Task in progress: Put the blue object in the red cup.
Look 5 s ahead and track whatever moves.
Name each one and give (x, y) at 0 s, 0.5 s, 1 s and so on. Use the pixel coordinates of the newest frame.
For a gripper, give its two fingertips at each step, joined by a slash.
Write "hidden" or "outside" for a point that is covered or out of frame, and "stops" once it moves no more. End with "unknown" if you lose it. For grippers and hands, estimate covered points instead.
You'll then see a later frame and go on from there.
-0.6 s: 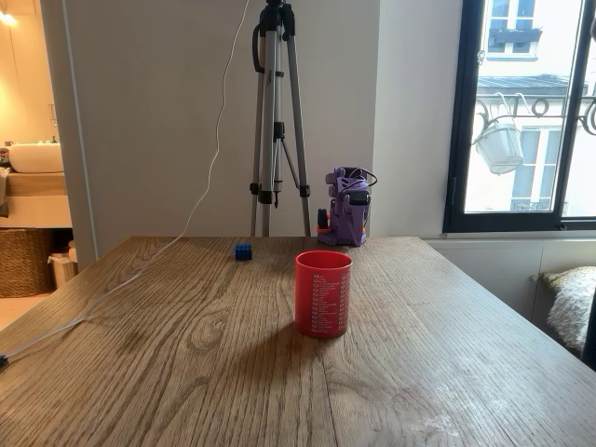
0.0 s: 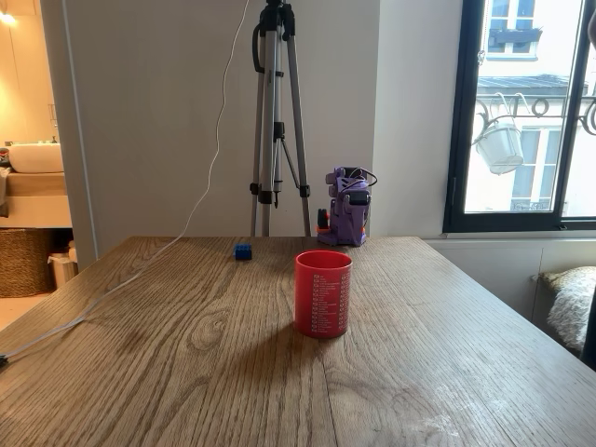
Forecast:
purple robot gripper: (358, 244)/(356, 243) (359, 245)/(357, 243) (360, 245)/(358, 244) (350, 244)/(349, 242) (295, 236)/(297, 235) (251, 230)/(255, 230) (248, 235)/(253, 235) (245, 239)/(251, 240) (236, 243)/(254, 246) (223, 245)/(259, 252) (213, 243)/(261, 253)

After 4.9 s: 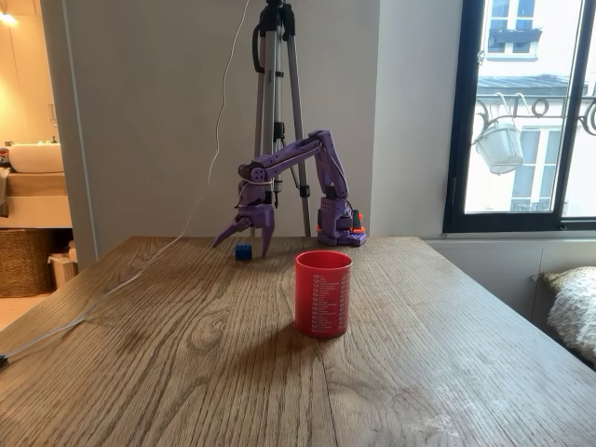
blue toy brick: (243, 251) (236, 229) (229, 207) (255, 206) (304, 218) hidden hidden hidden hidden hidden hidden
purple robot gripper: (213, 247)/(264, 257) (212, 226)/(251, 236) (212, 205)/(238, 215) (247, 205)/(259, 215) (308, 220)/(304, 228) (326, 228)/(319, 234) (317, 231)/(314, 235) (308, 235)/(309, 237) (294, 165)/(296, 169) (298, 142)/(301, 147) (331, 191)/(332, 194)

